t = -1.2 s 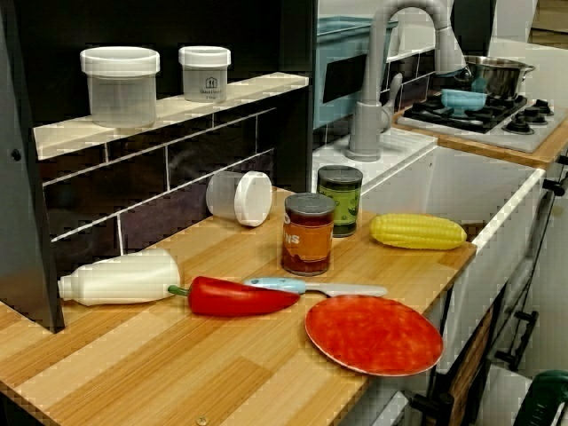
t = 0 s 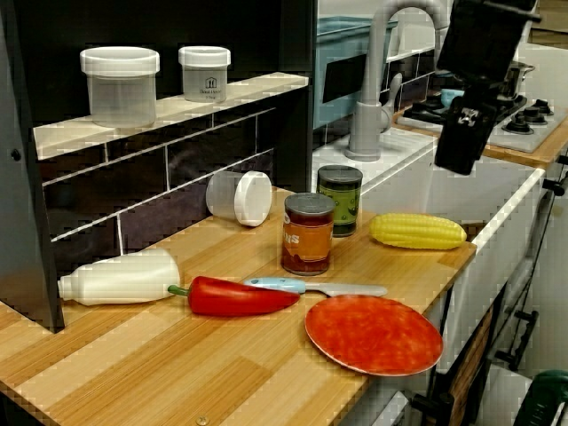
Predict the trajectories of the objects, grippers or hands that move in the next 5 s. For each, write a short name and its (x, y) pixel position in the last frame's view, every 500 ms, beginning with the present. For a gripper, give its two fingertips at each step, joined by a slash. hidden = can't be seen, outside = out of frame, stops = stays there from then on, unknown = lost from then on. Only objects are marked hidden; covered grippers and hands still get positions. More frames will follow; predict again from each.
black robot gripper: (451, 170)/(454, 169) (411, 210)/(416, 209) (373, 238)/(377, 236) (376, 249)/(381, 247) (380, 260)/(385, 258) (388, 265)/(392, 264) (398, 267)/(403, 265) (410, 264)/(415, 262) (419, 252)/(422, 251) (410, 258)/(414, 256) (400, 264)/(405, 262)

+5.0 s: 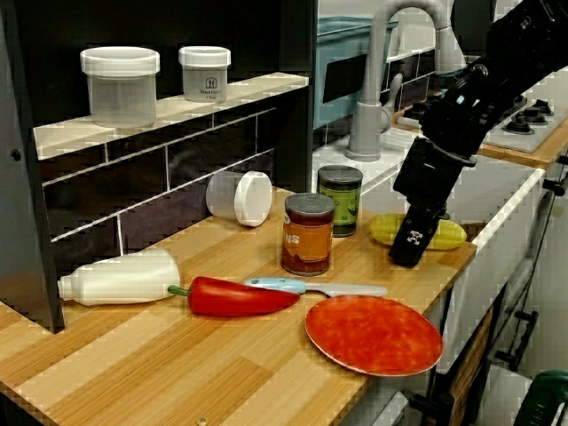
black robot gripper: (400, 264)/(405, 262) (413, 256)/(417, 254) (426, 249)/(430, 247) (439, 241)/(442, 239) (450, 241)/(454, 238) (461, 244)/(465, 239) (464, 245)/(472, 235) (455, 247)/(473, 226) (397, 222)/(411, 195) (343, 213)/(356, 183) (302, 220)/(316, 189)

